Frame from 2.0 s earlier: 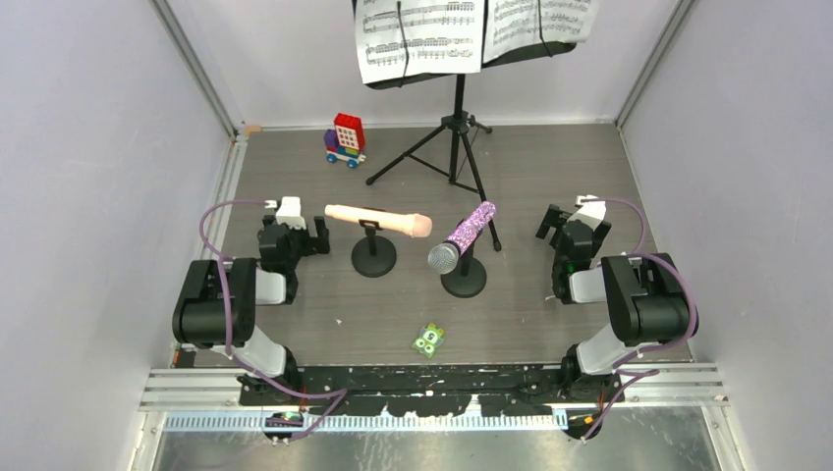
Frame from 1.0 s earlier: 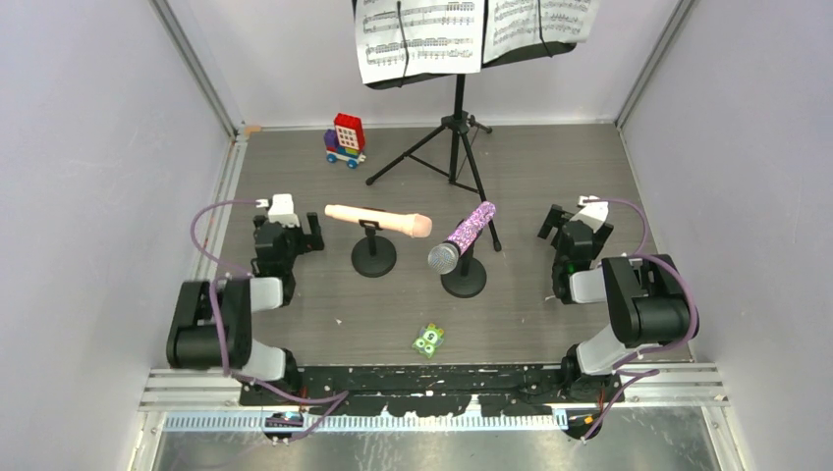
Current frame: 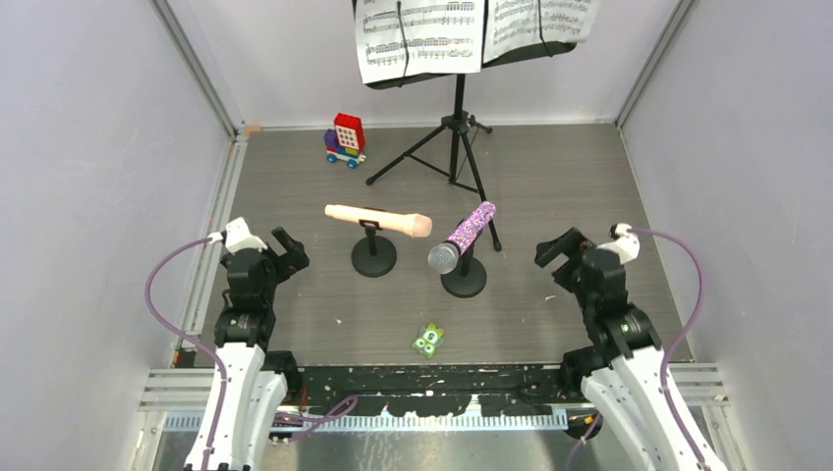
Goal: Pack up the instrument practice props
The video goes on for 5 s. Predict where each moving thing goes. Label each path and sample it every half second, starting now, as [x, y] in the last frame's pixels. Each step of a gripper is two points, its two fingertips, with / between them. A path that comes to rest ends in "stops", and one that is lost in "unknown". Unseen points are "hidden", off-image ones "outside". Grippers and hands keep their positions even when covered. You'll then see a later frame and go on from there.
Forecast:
purple glitter microphone on stand: [462, 248] [462, 248] [462, 248] [462, 248] [462, 248] [462, 248] [467, 248] [513, 242] [566, 198] [593, 183] [588, 181]
robot's left gripper: [266, 261]/[299, 244] [275, 260]/[308, 245] [278, 257]/[311, 243] [279, 256]/[311, 243] [284, 258]/[316, 245] [286, 259]/[318, 246] stops
robot's right gripper: [541, 246]/[570, 267] [519, 272]/[548, 286] [472, 290]/[504, 285] [458, 281]/[486, 271] [450, 273]/[472, 265] [451, 263]/[466, 257] [458, 257]/[465, 255] [501, 250]/[508, 249] [564, 216]/[572, 219] [587, 200]/[594, 203] [580, 188]/[609, 202]

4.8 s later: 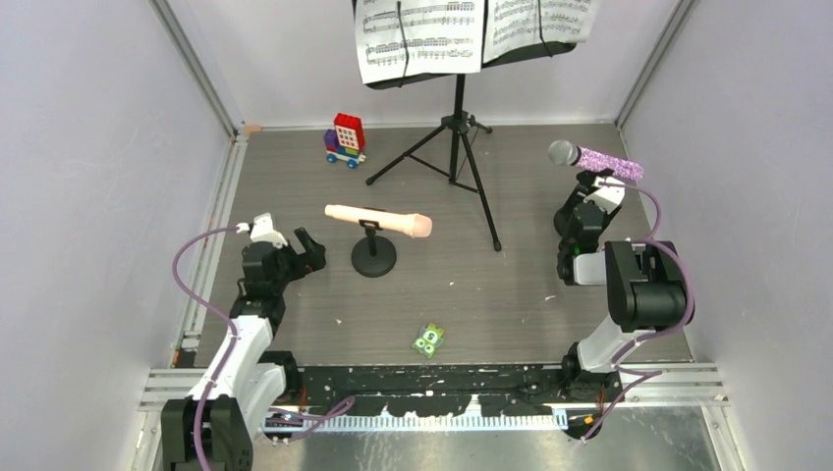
peach microphone on stand: [376, 235] [376, 235] [376, 235] [376, 235] [376, 235] [377, 232] [377, 229] [368, 217] stops
robot's left gripper: [290, 258]/[322, 247] [290, 258]/[322, 247] [288, 249]/[319, 240] [330, 255]/[360, 261] [367, 253]/[393, 265] [381, 236]/[390, 240] [381, 231]/[382, 231] [367, 218]/[368, 219] [346, 213]/[357, 216] [348, 223]/[376, 230] [363, 210]/[378, 213]
robot's right gripper: [581, 195]/[602, 205] [579, 185]/[613, 203] [585, 207]/[618, 230] [585, 220]/[615, 245] [580, 220]/[612, 242] [575, 217]/[608, 237] [574, 217]/[606, 236] [573, 217]/[605, 235] stops

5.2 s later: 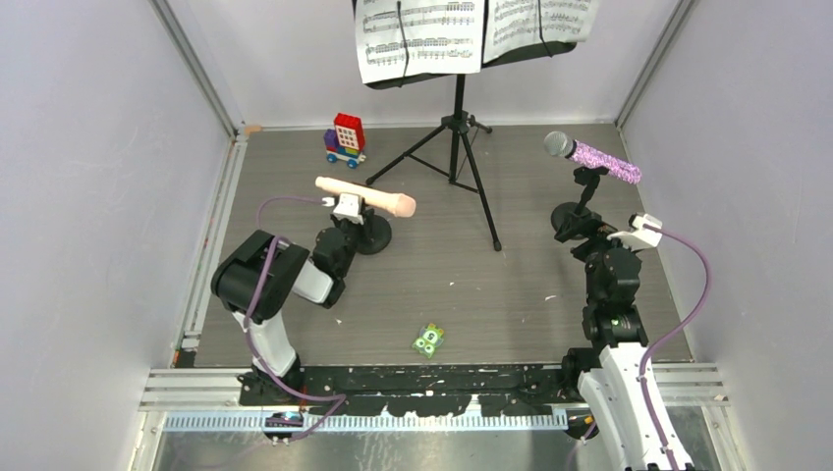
peach microphone on stand: [367, 212] [346, 216] [282, 215] [253, 226] [241, 230] stops
robot's left gripper: [366, 206]/[371, 207] [339, 211]/[345, 212] [254, 229]/[260, 227] [229, 241]/[235, 238] [213, 240]/[243, 222] [210, 243]/[245, 222] [219, 262]/[255, 242] [236, 262]/[272, 242] [285, 262]/[318, 252] [346, 259]/[377, 263] [335, 256]/[367, 262]
robot's right gripper: [568, 214]/[601, 231] [554, 217]/[584, 231] [537, 219]/[568, 230] [529, 218]/[560, 228] [529, 216]/[560, 225] [530, 215]/[561, 224] [531, 212]/[562, 221] [534, 210]/[564, 221] [535, 212]/[566, 223] [470, 213]/[503, 210] [441, 145]/[475, 136]

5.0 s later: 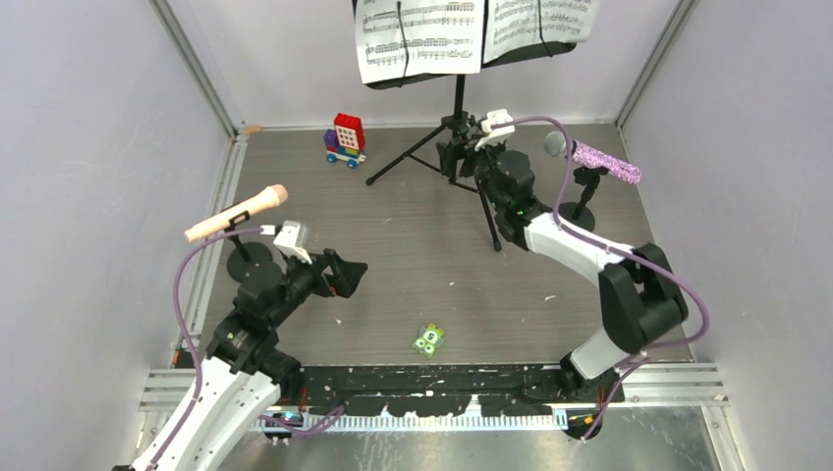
black tripod music stand: [459, 104] [459, 104] [459, 105] [456, 110] [447, 128] [448, 137] [451, 142] stops
sheet music page: [419, 31] [419, 31] [419, 32] [413, 39] [394, 60] [395, 70] [403, 76] stops
sheet music page: [540, 18] [540, 18] [540, 19] [539, 24] [537, 43] [544, 51] [554, 56] [561, 60] stops
robot's left gripper: [334, 257]/[366, 263] [330, 266]/[362, 270] [327, 265]/[360, 269] [327, 265]/[360, 268] [324, 261]/[356, 264] [323, 264]/[355, 269] [312, 259]/[345, 265] [303, 243]/[330, 271] [281, 186]/[312, 226] [275, 119]/[312, 183] [316, 40]/[350, 96]
robot's right gripper: [440, 143]/[473, 134] [441, 99]/[468, 92] [440, 103]/[449, 100] [440, 111]/[447, 108] [428, 151]/[435, 147] [432, 176]/[446, 169] [439, 192]/[464, 180] [473, 212]/[500, 199] [486, 243]/[516, 231] [495, 246]/[522, 234] [502, 251]/[529, 240]

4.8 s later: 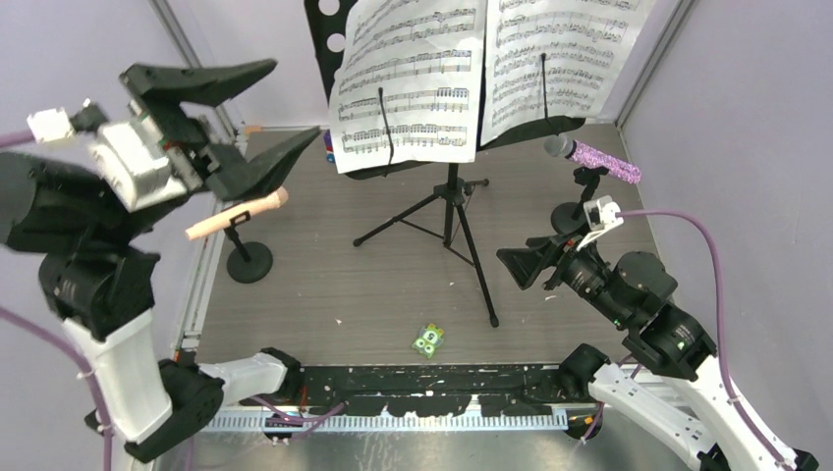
sheet music page: [407, 81] [407, 81] [407, 81] [407, 81] [407, 82] [406, 82] [400, 85] [357, 91] [266, 141] [271, 218] [298, 282]
robot's left gripper: [284, 62]/[323, 123] [353, 52]/[372, 84] [354, 52]/[364, 68] [357, 56]/[358, 57] [356, 57]/[357, 58] [357, 58]/[358, 59] [353, 60]/[353, 61] [303, 62]/[304, 63] [200, 114]/[201, 115] [231, 200]/[232, 200] [281, 255]/[282, 255]
robot's right gripper: [497, 250]/[525, 239] [506, 255]/[533, 244] [514, 255]/[538, 241] [480, 199]/[493, 188] [406, 143]/[418, 141] [384, 130]/[393, 127] [369, 134]/[370, 133] [385, 141]/[386, 140] stops

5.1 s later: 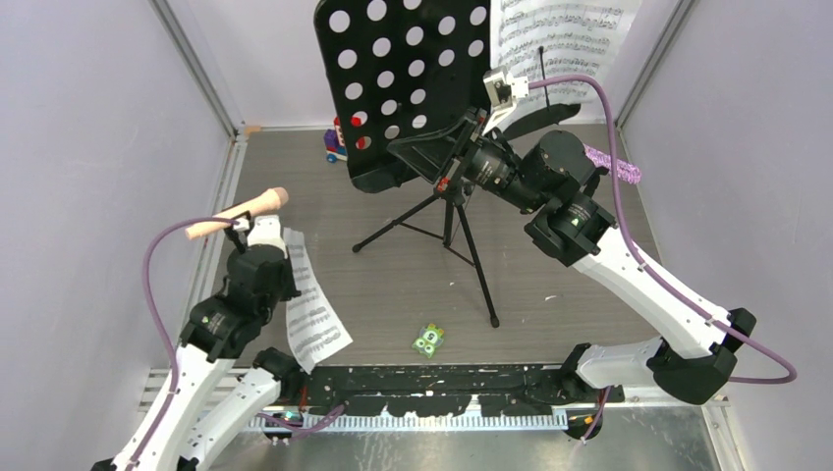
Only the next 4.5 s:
sheet music page: [303, 298] [314, 298] [329, 303] stops
robot's left gripper: [289, 272]/[290, 272] [262, 265]/[292, 258] [233, 251]/[268, 243] [190, 245]/[226, 250] [267, 164]/[289, 179] [220, 106]/[244, 115] [162, 88]/[180, 81] [291, 160]/[314, 171] [354, 156]/[368, 175] [476, 183]/[495, 213]
robot's right gripper: [390, 145]/[390, 144] [389, 146]/[390, 145] [386, 152]/[395, 141] [456, 164]/[473, 143] [558, 138]/[593, 130] [570, 134]/[610, 134] [566, 140]/[607, 138] [558, 146]/[598, 142] [548, 152]/[590, 148] [567, 152]/[613, 148]

